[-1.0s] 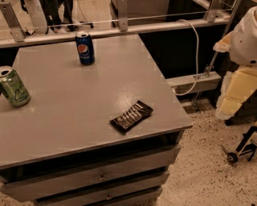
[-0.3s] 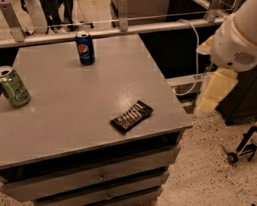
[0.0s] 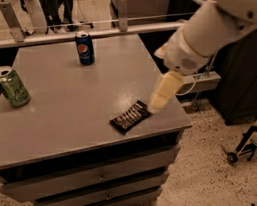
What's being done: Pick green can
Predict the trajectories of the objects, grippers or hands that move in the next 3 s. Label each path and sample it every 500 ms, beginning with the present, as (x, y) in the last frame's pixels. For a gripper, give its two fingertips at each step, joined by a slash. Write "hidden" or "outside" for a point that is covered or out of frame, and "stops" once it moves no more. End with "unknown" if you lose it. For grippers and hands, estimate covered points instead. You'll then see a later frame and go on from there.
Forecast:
robot gripper with yellow fingers: (153, 110)/(156, 53) (129, 106)/(133, 51) (110, 104)/(117, 51) (63, 105)/(74, 57) (29, 102)/(43, 58) (7, 101)/(20, 61) (0, 98)/(1, 68)

